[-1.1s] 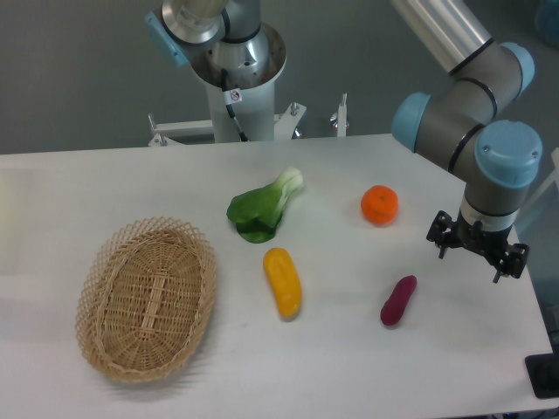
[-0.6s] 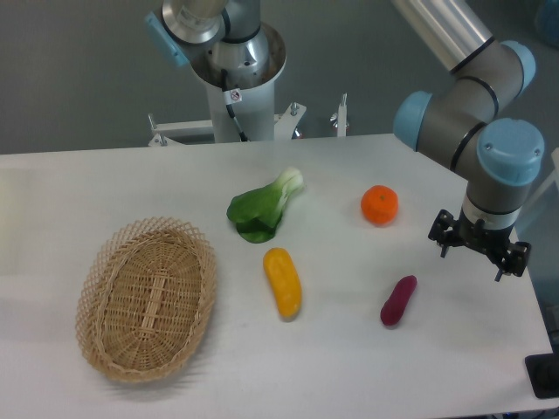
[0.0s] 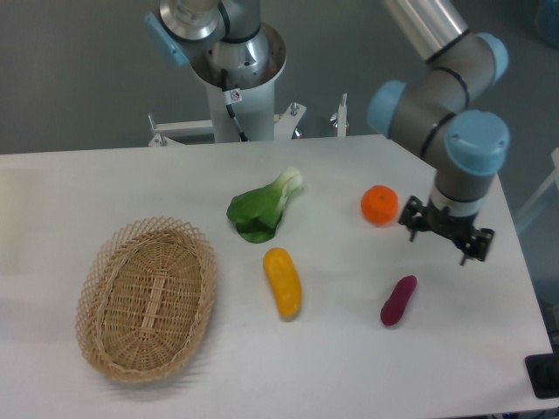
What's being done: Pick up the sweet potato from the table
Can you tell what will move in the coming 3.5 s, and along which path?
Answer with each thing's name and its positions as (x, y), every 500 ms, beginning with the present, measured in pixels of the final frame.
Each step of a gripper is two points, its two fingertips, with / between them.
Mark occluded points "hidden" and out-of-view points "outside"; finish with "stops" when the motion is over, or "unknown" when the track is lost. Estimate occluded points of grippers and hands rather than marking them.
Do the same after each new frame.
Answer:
purple sweet potato: (398, 300) (398, 300) (398, 300) (398, 300) (401, 298) (414, 287) (441, 276) (459, 274)
gripper: (462, 259)/(416, 237) (441, 280)/(395, 261) (432, 305)/(387, 286) (415, 311)/(379, 296) (408, 306)/(393, 300) (419, 293)/(404, 288) (455, 278)/(438, 272) (473, 279)/(455, 274)

